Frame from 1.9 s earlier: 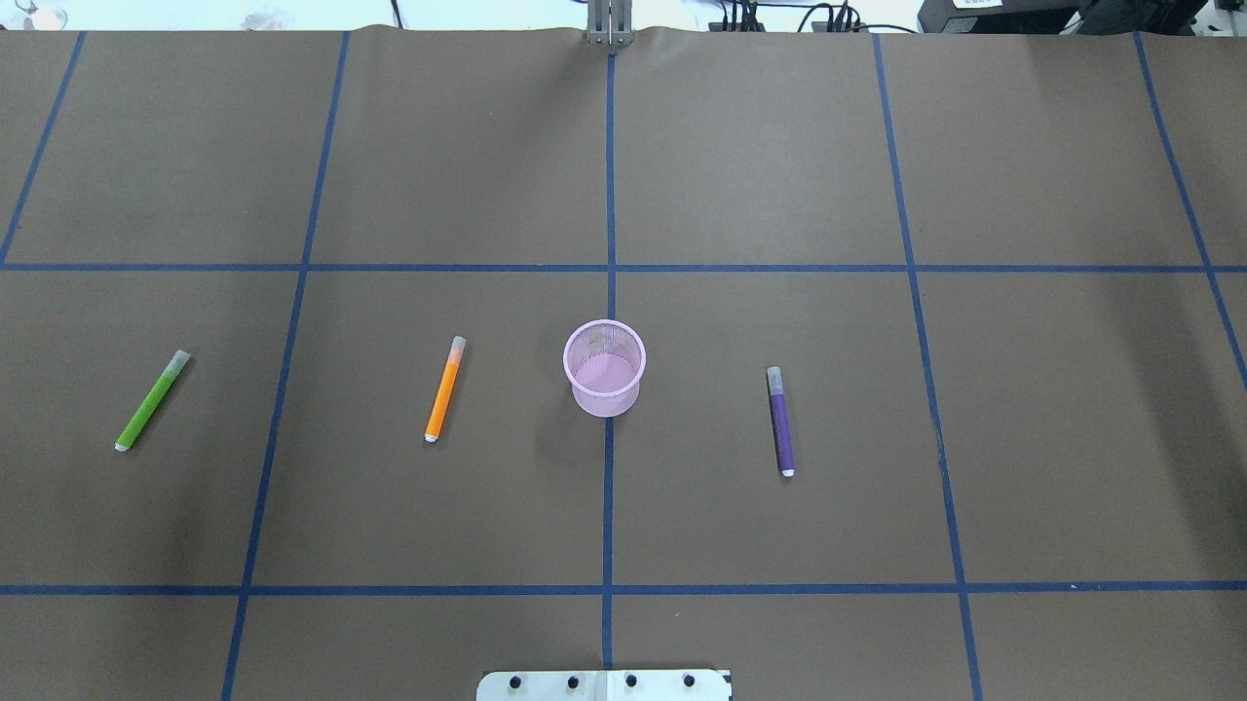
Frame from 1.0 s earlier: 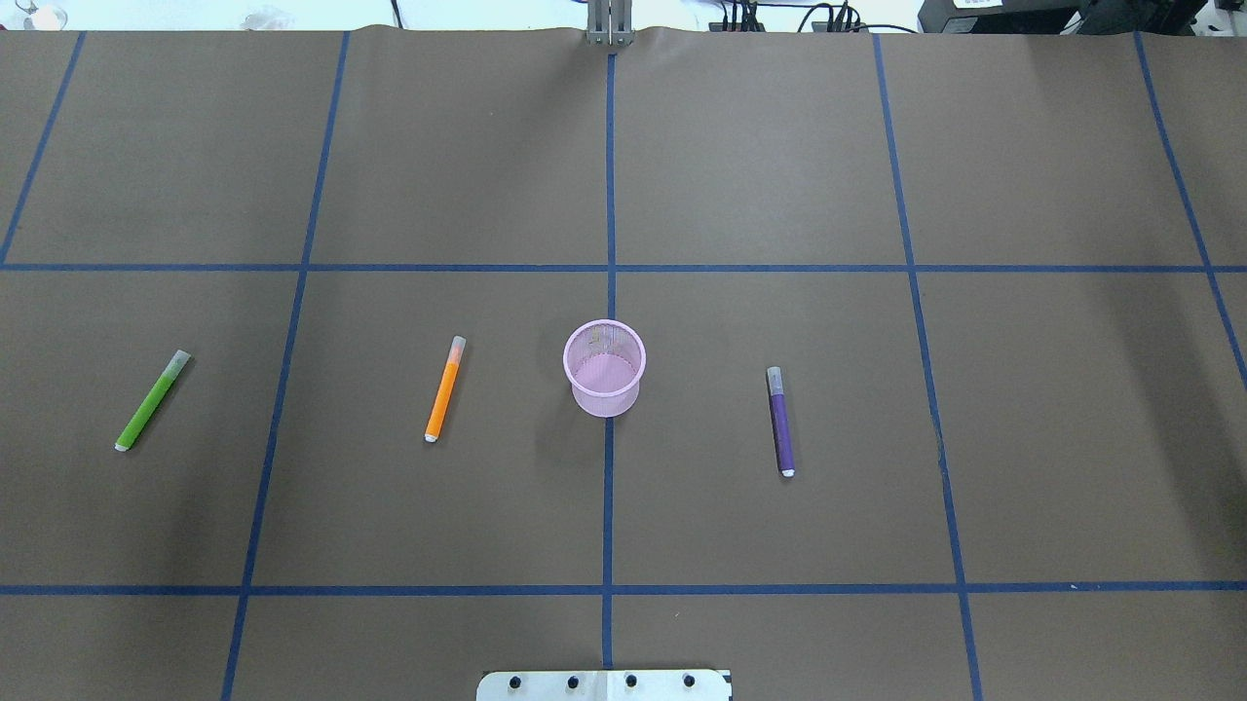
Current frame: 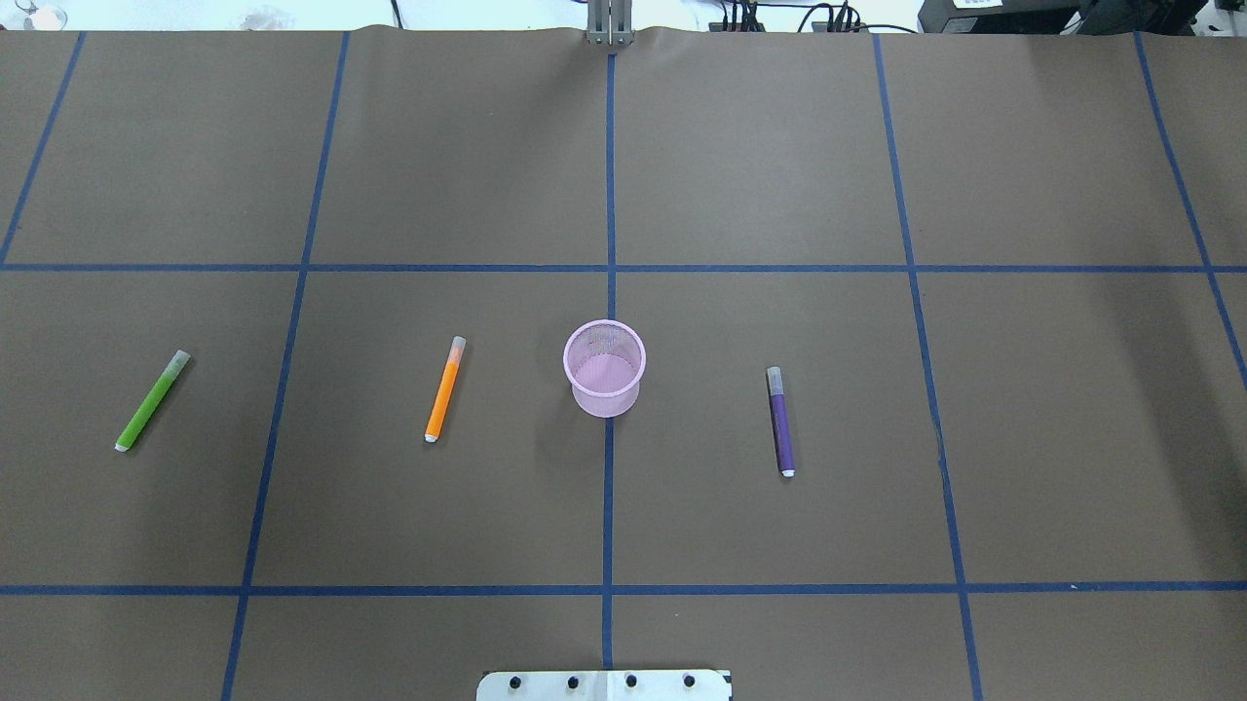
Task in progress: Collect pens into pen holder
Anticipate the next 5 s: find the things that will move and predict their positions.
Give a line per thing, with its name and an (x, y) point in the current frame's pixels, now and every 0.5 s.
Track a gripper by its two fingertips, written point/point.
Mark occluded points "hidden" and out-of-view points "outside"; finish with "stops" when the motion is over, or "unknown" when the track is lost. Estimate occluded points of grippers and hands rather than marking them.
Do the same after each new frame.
robot's left gripper: outside outside/(38, 257) (70, 297)/(136, 323) (114, 343)/(180, 367) (127, 364)/(188, 389) (138, 373)/(184, 392) (143, 377)/(185, 394) (145, 379)/(184, 395) (146, 384)/(182, 399) (155, 388)/(176, 396) (165, 385)/(176, 389)

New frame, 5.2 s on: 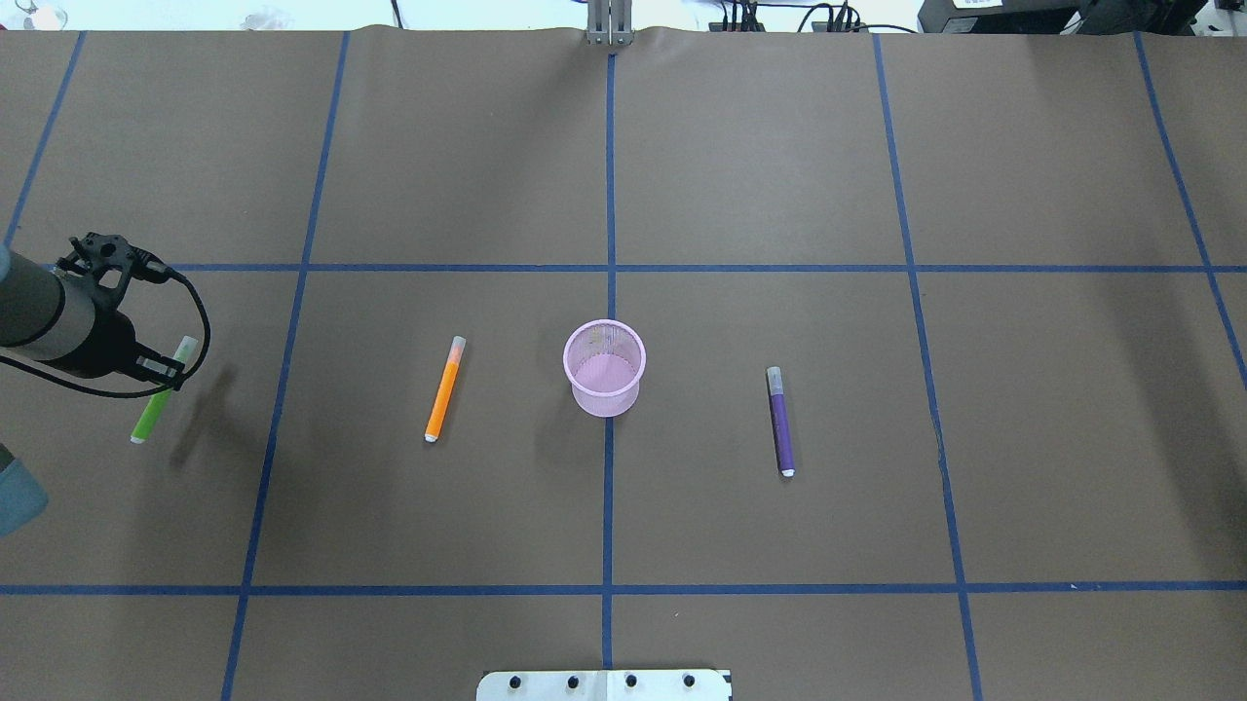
green pen: (164, 389) (164, 346) (192, 291) (238, 239) (269, 207) (280, 197) stops
robot's left gripper: (170, 378)/(181, 382) (165, 328)/(176, 333) (216, 265)/(229, 269) (263, 206)/(276, 209) (281, 188)/(294, 191) stops

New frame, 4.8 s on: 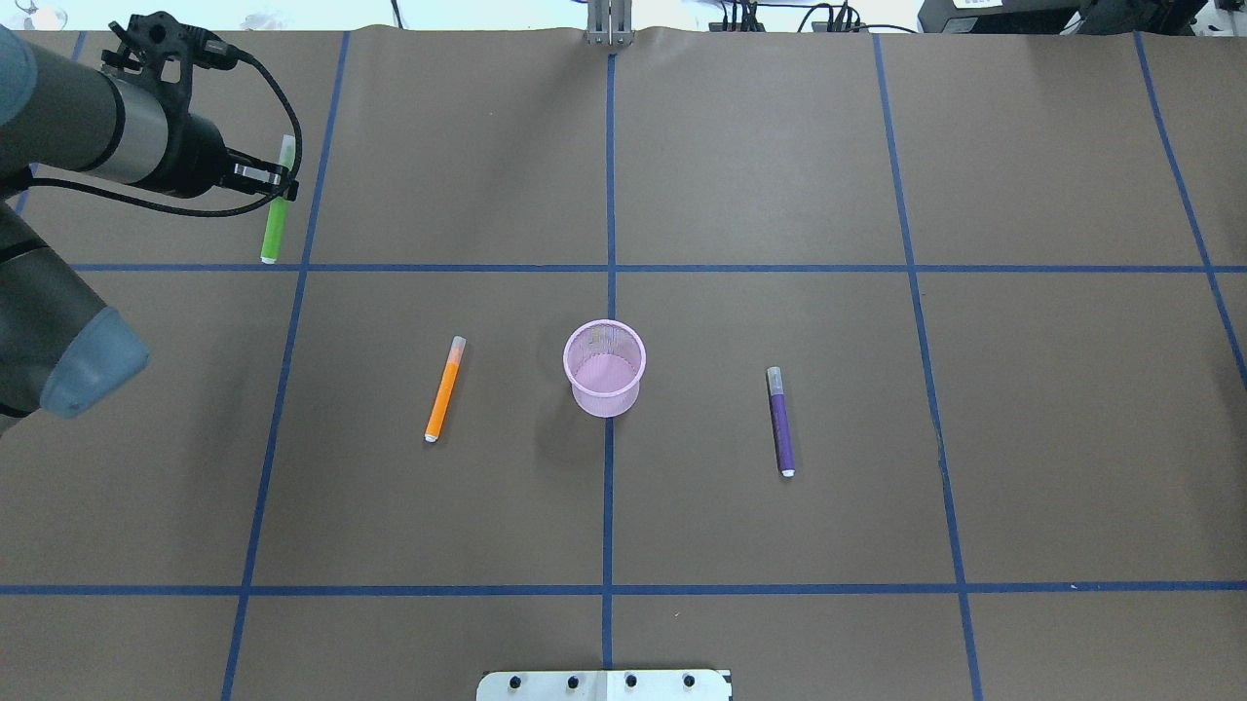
green pen: (279, 199) (279, 199) (279, 199) (285, 191) (352, 159) (462, 204) (535, 254) (565, 281) (584, 302) (621, 358) (614, 356)
yellow pen: hidden hidden hidden hidden hidden hidden (1245, 230) (1244, 225) (1243, 219) (1237, 209) (1216, 164)
robot's left gripper: (282, 188)/(295, 191) (282, 187)/(295, 191) (282, 187)/(295, 190) (291, 176)/(304, 179) (345, 124)/(358, 127) (469, 194)/(482, 198) (533, 242)/(544, 246) (590, 274)/(600, 278) (588, 287)/(598, 291) (588, 306)/(608, 315) (610, 302)/(634, 313)
robot's right gripper: outside outside outside outside outside outside (1245, 250)/outside (1234, 233)/(1245, 231) (1227, 216)/(1237, 213) (1216, 199)/(1226, 197) (1195, 156)/(1204, 154)

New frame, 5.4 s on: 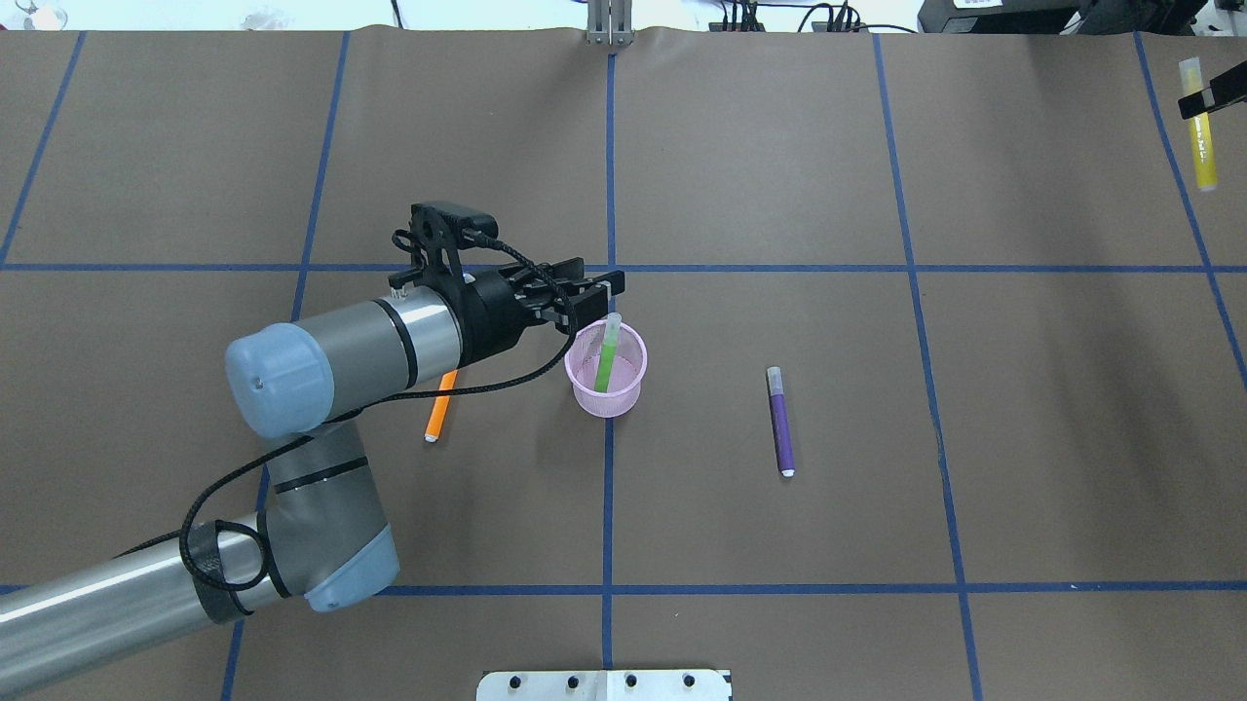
yellow pen: (1198, 125) (1115, 121) (1031, 117) (947, 114) (855, 166) (830, 180) (820, 185) stops
robot's left gripper: (588, 266)/(623, 278) (522, 262)/(572, 269) (463, 299)/(517, 305) (430, 321)/(483, 331) (419, 333)/(470, 343) (426, 336)/(474, 345) (434, 340)/(480, 349) (436, 351)/(477, 359) (439, 361)/(474, 367) stops
robot's right gripper: (1177, 114)/(1187, 112) (1136, 65)/(1146, 61) (1019, 62)/(1030, 60) (899, 116)/(910, 114) (829, 159)/(839, 155) (810, 168)/(820, 165) stops

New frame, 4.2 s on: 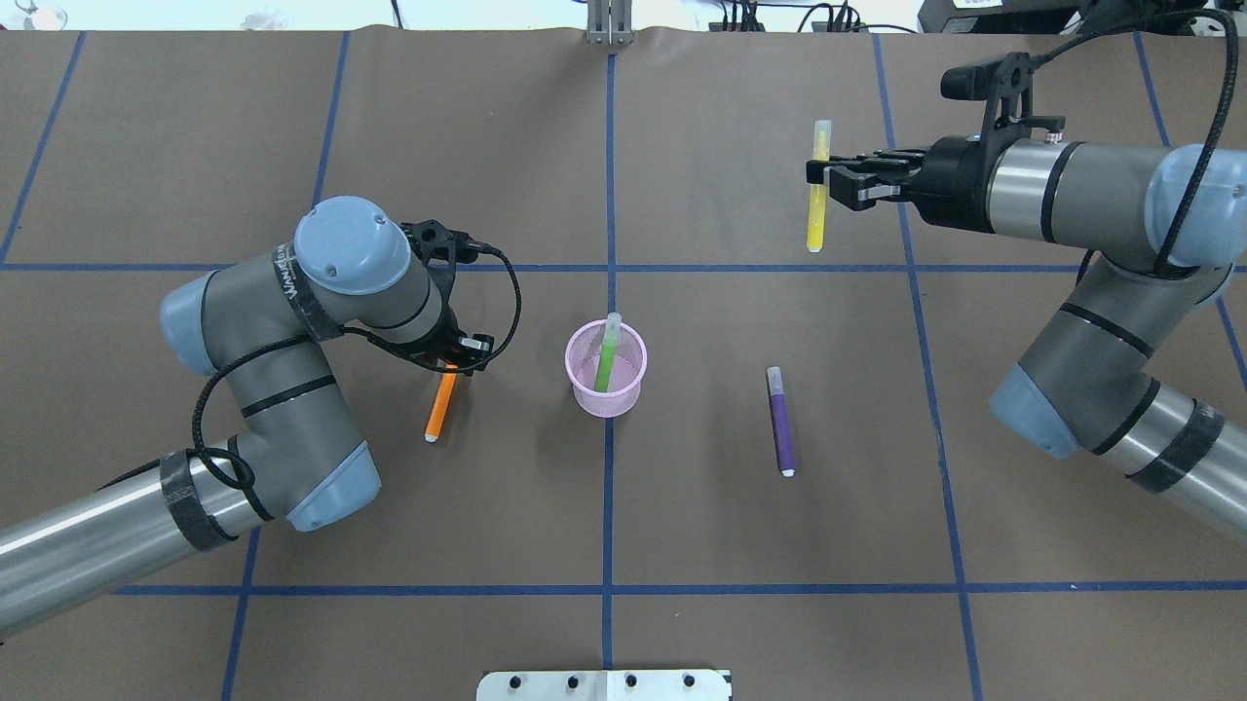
orange pen: (444, 389) (446, 390) (447, 391) (445, 379) (433, 335) (421, 291) (415, 265) (411, 263) (411, 263) (413, 261) (428, 224)
yellow pen: (818, 187) (818, 187) (818, 187) (804, 189) (755, 197) (706, 205) (621, 266) (607, 303) (604, 319) (595, 347) (592, 354)
robot's left gripper: (439, 362)/(473, 369) (440, 364)/(469, 369) (443, 367)/(469, 372) (453, 373)/(465, 376) (449, 343)/(462, 345) (423, 269)/(437, 271) (415, 241)/(429, 242) (412, 239)/(426, 240) (412, 239)/(426, 240) (413, 238)/(427, 240) (429, 202)/(443, 204)
robot's right gripper: (806, 171)/(816, 167) (806, 171)/(816, 167) (806, 171)/(816, 168) (807, 170)/(816, 167) (797, 168)/(807, 165) (704, 183)/(715, 179) (607, 250)/(618, 244) (590, 291)/(601, 285) (590, 310)/(601, 303) (578, 316)/(610, 297) (576, 306)/(642, 279)

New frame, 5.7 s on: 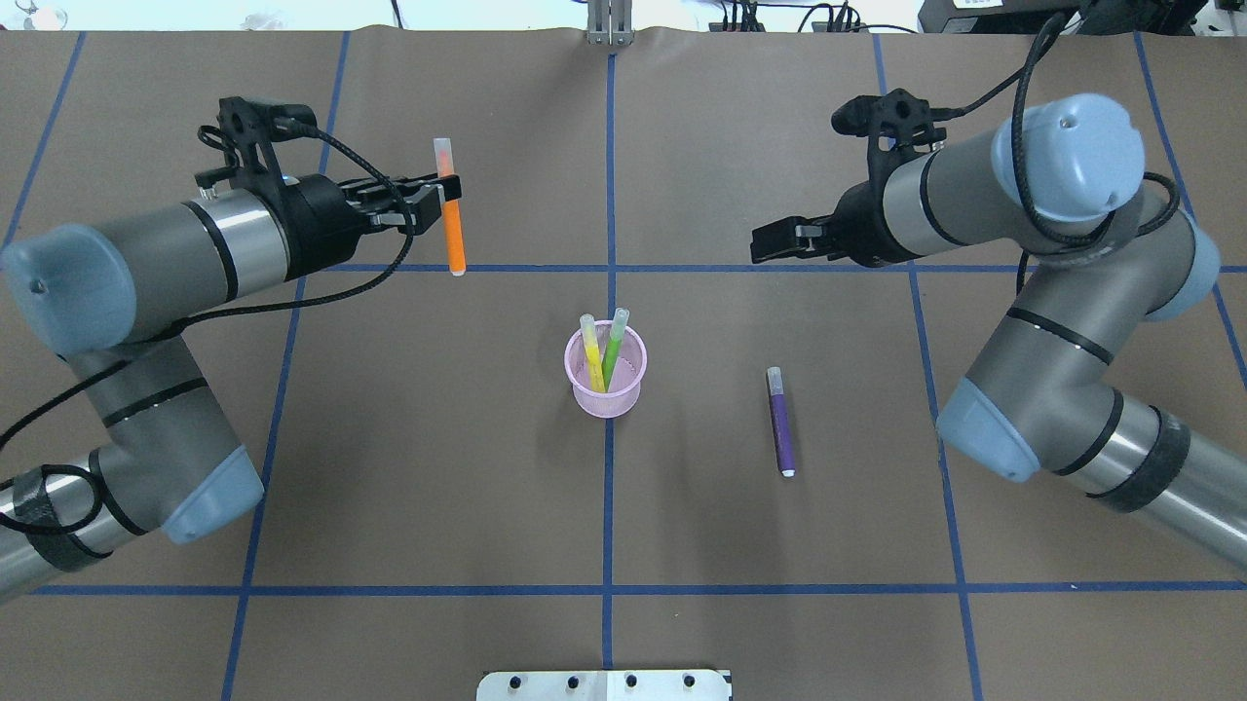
orange pen: (450, 208) (509, 245) (567, 279) (584, 287) (593, 291) stops
robot's left gripper: (449, 181)/(460, 184) (497, 213)/(506, 217) (566, 256)/(576, 260) (599, 263)/(609, 267) (597, 267)/(607, 271) stops
robot's right gripper: (749, 256)/(818, 253) (817, 263)/(892, 270) (802, 303)/(876, 309) (774, 330)/(846, 338) (752, 347)/(825, 355) (743, 366)/(815, 372) (743, 375)/(815, 381) (749, 381)/(818, 386) (753, 392)/(808, 395) stops

